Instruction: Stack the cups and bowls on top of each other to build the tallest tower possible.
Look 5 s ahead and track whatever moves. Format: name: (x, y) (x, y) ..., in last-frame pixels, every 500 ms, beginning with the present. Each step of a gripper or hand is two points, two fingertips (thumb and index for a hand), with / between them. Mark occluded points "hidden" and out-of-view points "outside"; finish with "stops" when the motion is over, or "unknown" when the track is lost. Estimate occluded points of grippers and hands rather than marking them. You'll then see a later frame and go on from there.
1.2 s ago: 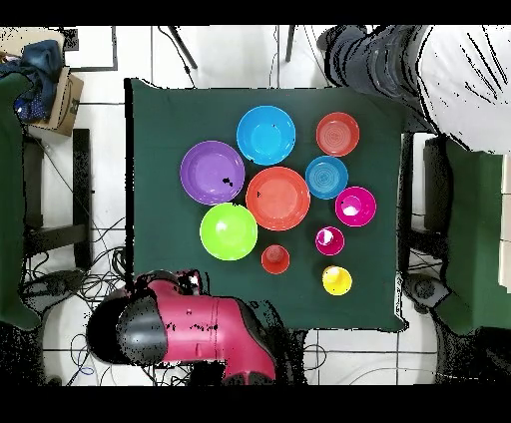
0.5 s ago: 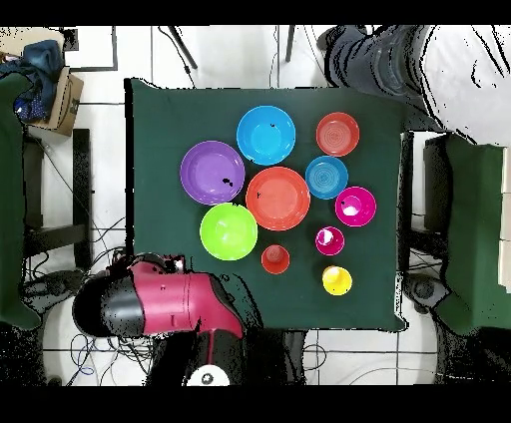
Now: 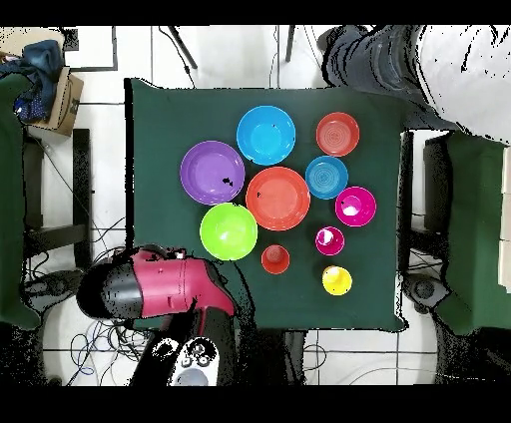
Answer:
human hand: outside outside outside outside outside (458, 109)/(474, 117) (492, 134)/(505, 144) stops
gripper: (165, 247)/(182, 248) (179, 237)/(195, 239) (198, 226)/(212, 228) (199, 229)/(213, 230) (200, 230)/(214, 231) (202, 225)/(216, 227) (202, 217)/(217, 219) (195, 208)/(210, 210) (193, 203)/(209, 206) (209, 204)/(226, 209) (221, 211)/(238, 216)

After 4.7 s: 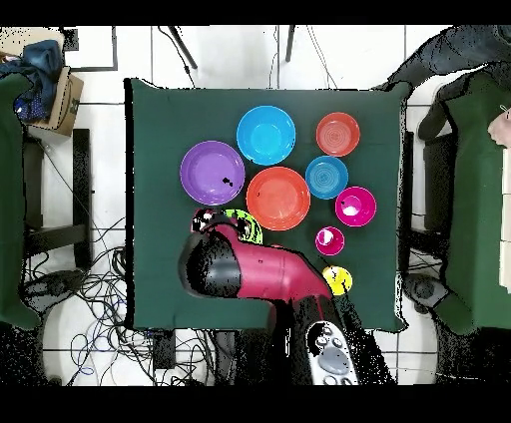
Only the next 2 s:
gripper: (217, 206)/(234, 212) (217, 217)/(234, 221) (220, 234)/(237, 235) (231, 252)/(247, 251) (239, 264)/(256, 262)

